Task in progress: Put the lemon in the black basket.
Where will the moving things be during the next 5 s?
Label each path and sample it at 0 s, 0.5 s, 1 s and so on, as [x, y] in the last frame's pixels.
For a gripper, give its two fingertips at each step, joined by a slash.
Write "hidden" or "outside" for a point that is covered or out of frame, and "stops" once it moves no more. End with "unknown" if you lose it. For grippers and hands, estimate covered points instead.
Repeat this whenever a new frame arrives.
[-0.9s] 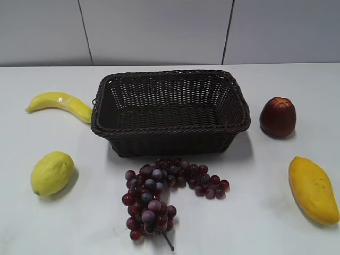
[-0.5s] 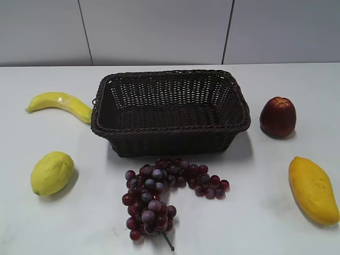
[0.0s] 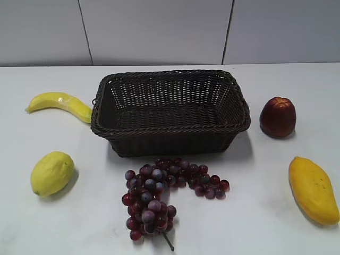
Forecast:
yellow lemon: [52, 173] [52, 173] [52, 173] [52, 171] [48, 128] [75, 68] [127, 83] [186, 111] [212, 113] stops
robot's left gripper: outside outside [16, 163]/[45, 167] [41, 176]/[68, 179] [45, 167]/[68, 170] [60, 52]/[85, 53] [132, 87]/[154, 91] [129, 70]/[156, 75] outside outside outside

